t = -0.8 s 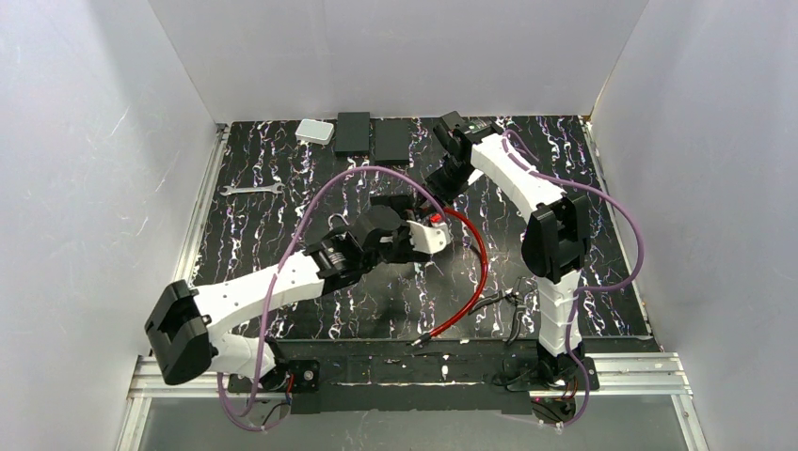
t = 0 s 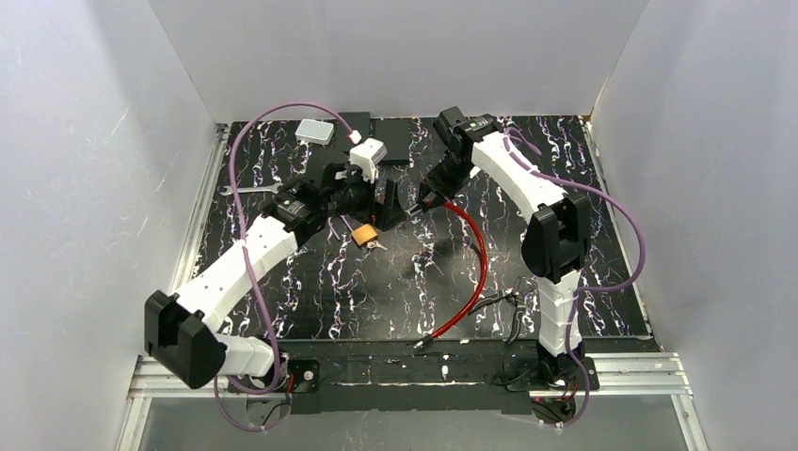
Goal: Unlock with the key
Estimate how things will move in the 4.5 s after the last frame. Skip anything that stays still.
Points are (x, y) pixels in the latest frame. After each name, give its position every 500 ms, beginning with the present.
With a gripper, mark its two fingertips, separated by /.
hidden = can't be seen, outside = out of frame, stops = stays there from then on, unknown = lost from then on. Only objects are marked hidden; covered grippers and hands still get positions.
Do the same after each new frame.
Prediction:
red cable lock: (479, 263) (479, 263) (478, 246) (455, 203) (439, 190) stops
robot's left gripper: (378, 199)/(404, 215) (403, 208)/(419, 216) (403, 204)/(409, 205) (360, 193)/(391, 196) (312, 216)/(348, 217) (281, 244)/(320, 244) (276, 245)/(315, 246) (276, 243)/(315, 246) (284, 251)/(322, 254) (274, 256)/(312, 257)
robot's right gripper: (420, 203)/(426, 210) (420, 201)/(426, 207) (413, 187)/(419, 193) (382, 166)/(389, 171) (371, 183)/(378, 187) (361, 181)/(367, 185) (352, 153)/(378, 167) (383, 119)/(413, 128) (415, 182)/(444, 190) (435, 186)/(460, 198)

